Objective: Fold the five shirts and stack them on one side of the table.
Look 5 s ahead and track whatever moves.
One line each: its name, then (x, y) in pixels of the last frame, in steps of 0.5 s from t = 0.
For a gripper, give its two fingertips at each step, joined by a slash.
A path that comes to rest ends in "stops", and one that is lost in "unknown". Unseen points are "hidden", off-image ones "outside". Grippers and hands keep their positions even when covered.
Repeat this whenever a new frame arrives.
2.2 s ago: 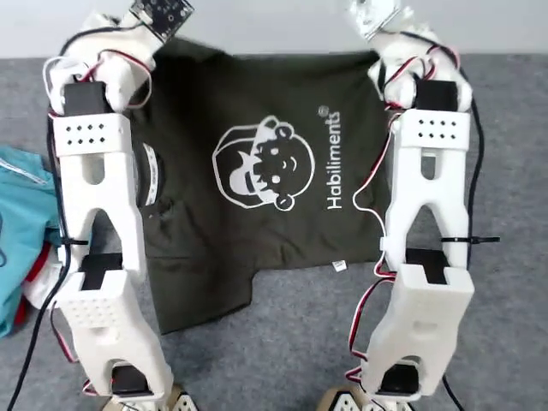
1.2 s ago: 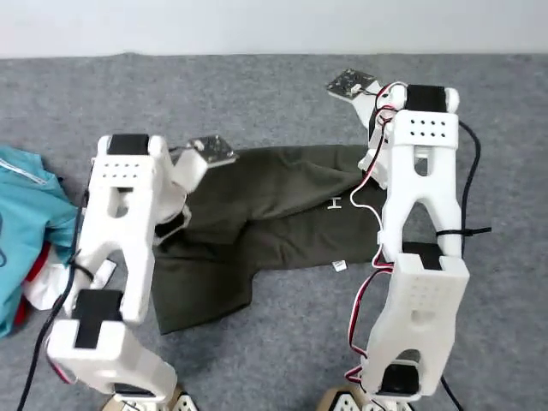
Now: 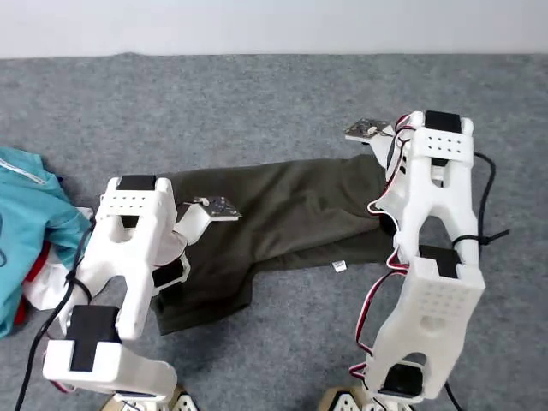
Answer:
left gripper: (172, 303)/(164, 302) (179, 336)/(170, 336) (188, 328)/(169, 316) (184, 312)/(159, 292) (166, 278)/(138, 260) (155, 232)/(125, 226) (156, 202)/(133, 199) (157, 180)/(147, 178) outside outside outside
right gripper: (388, 231)/(394, 229) (390, 227)/(398, 223) (397, 218)/(413, 207) (401, 212)/(421, 197) (399, 212)/(420, 197) (396, 212)/(417, 198) (415, 202)/(437, 190) (423, 211)/(445, 202) (367, 233)/(387, 223) (296, 257)/(312, 244) (222, 299)/(233, 279)

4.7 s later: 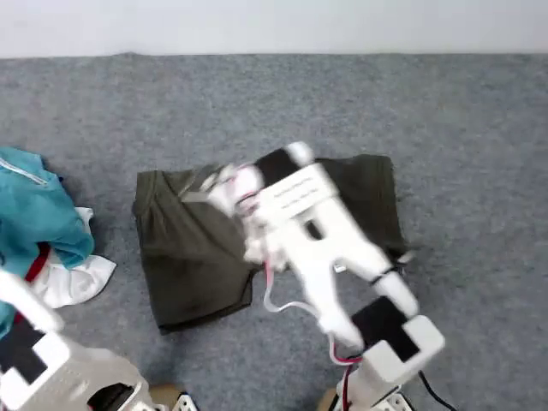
dark olive green t-shirt: (257, 226) (257, 226) (257, 226) (260, 223) (265, 220) (268, 216) stops
right gripper: (267, 267)/(283, 253) (192, 320)/(200, 296) (170, 331)/(179, 311) (171, 302)/(179, 288) (176, 266)/(180, 257) (190, 237)/(194, 231) (205, 225)/(212, 215) (193, 230)/(202, 214) (174, 244)/(183, 227) (163, 254)/(171, 237) (180, 247)/(188, 233)

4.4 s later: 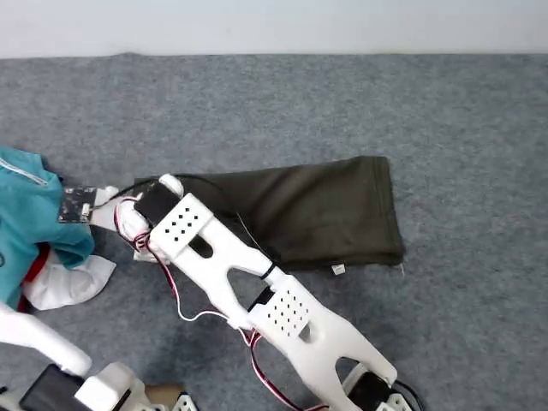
dark olive green t-shirt: (270, 216) (269, 216) (268, 217) (267, 218) (267, 218) (267, 218) (267, 218) (267, 218) (288, 218) (336, 222) (333, 221)
right gripper: (159, 255)/(168, 238) (177, 248)/(185, 234) (194, 242)/(201, 229) (218, 234)/(225, 224) (267, 221)/(278, 212) (315, 209)/(330, 200) (355, 215)/(374, 206) (363, 221)/(378, 214) (389, 223)/(397, 219) (442, 226)/(449, 224) (409, 197)/(415, 195)

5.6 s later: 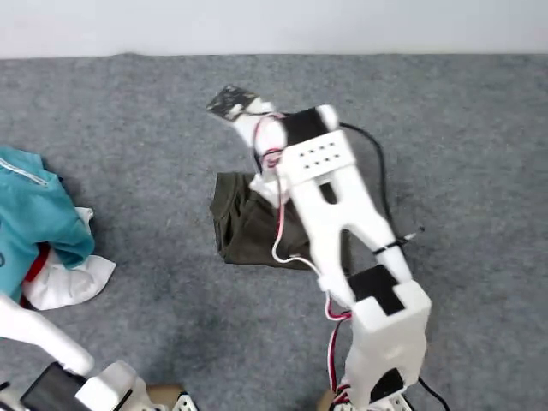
dark olive green t-shirt: (287, 218) (279, 217) (276, 216) (275, 217) (269, 218) (269, 218) (276, 218) (275, 218) (275, 218) (278, 221) (278, 221)
right gripper: (275, 200)/(281, 196) (241, 211)/(248, 203) (252, 221)/(261, 211) (274, 213)/(284, 205) (237, 186)/(244, 180) (310, 194)/(317, 190) (337, 197)/(344, 193) (320, 183)/(327, 180) (320, 233)/(327, 229) (339, 238)/(346, 235) (330, 201)/(338, 197)

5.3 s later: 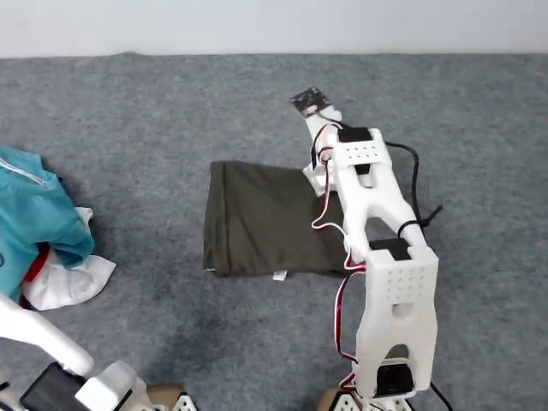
dark olive green t-shirt: (278, 220) (278, 220) (278, 219) (278, 219) (277, 220) (321, 217) (344, 207) (360, 197) (360, 197) (360, 197) (365, 198)
right gripper: (326, 198)/(334, 194) (317, 209)/(333, 202) (312, 231)/(336, 222) (313, 252)/(338, 244) (318, 255)/(329, 251) (378, 229)/(385, 225) (396, 207)/(411, 204) (399, 187)/(425, 187) (361, 186)/(402, 200) (357, 194)/(397, 217) (363, 200)/(395, 218)

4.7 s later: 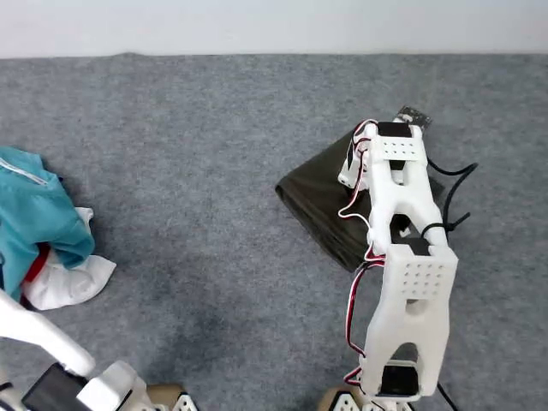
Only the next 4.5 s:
dark olive green t-shirt: (360, 197) (368, 199) (450, 233) (503, 241) stops
right gripper: (355, 197)/(396, 224) (368, 202)/(394, 214) (462, 229)/(479, 233) (520, 241)/(537, 245) (527, 239)/(545, 242) (482, 250)/(505, 248) (454, 284)/(474, 285) (442, 305)/(461, 307) stops

